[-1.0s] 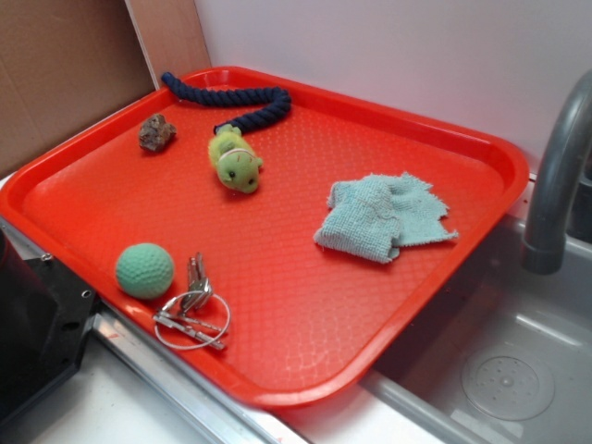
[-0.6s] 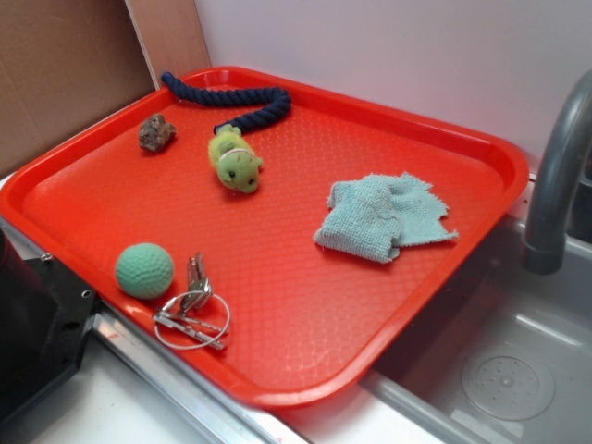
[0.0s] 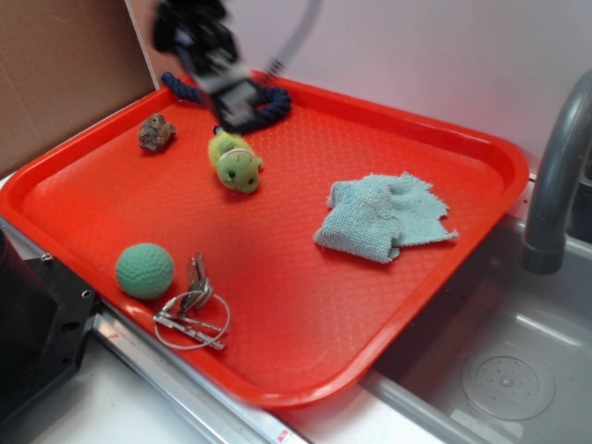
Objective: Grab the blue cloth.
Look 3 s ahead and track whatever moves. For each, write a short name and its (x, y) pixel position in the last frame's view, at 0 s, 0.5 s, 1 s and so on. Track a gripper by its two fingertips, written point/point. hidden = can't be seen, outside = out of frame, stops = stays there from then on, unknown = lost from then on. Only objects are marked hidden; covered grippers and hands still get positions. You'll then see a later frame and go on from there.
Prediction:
light blue cloth: (384, 216) (384, 216) (384, 216) (380, 212) (329, 169) (234, 89) hidden
black robot gripper: (240, 130)/(211, 83) (332, 227)/(303, 163) (372, 285)/(343, 203) (367, 265)/(350, 217) (318, 196)/(307, 179) (229, 93)/(217, 83) outside

